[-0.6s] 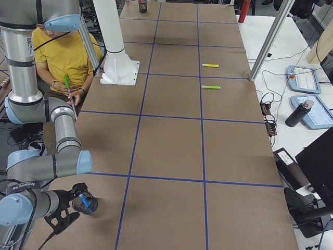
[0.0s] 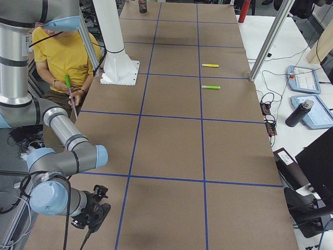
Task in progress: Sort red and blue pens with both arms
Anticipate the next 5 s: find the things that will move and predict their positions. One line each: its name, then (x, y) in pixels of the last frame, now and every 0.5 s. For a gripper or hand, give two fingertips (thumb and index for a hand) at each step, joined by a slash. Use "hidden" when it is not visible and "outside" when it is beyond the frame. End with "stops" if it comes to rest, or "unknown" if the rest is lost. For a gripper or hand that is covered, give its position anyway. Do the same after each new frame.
hand on the left: (69, 86)/(70, 93) (68, 82)/(70, 90) (66, 78)/(70, 87) outside outside outside outside outside (67, 77)/(72, 85) stops
hand on the right: (70, 96)/(72, 105) (69, 96)/(72, 105) (69, 96)/(71, 105) (70, 96)/(72, 105) (72, 96)/(74, 105) (71, 96)/(74, 105) (71, 96)/(74, 106) (67, 64)/(64, 70) (64, 38)/(56, 40) stops
robot's right gripper: (106, 197)/(93, 218) (135, 192)/(127, 216) (169, 174)/(166, 196) (195, 153)/(196, 171) (197, 151)/(200, 167) (195, 152)/(197, 169) (194, 150)/(196, 167) (187, 152)/(190, 169) (183, 156)/(186, 173) (182, 157)/(185, 174) (181, 160)/(183, 177)

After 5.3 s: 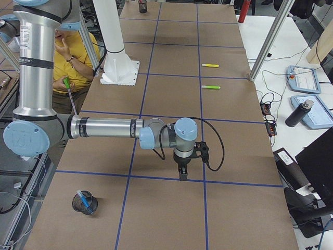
hand on the right: (63, 39)/(55, 41) (63, 39)/(54, 41) (63, 39)/(54, 41) (64, 38)/(54, 41) (64, 38)/(54, 41) (63, 39)/(54, 41) (62, 39)/(53, 42) (61, 39)/(53, 43) (63, 60)/(60, 65) (67, 80)/(66, 86) (69, 90)/(69, 98)

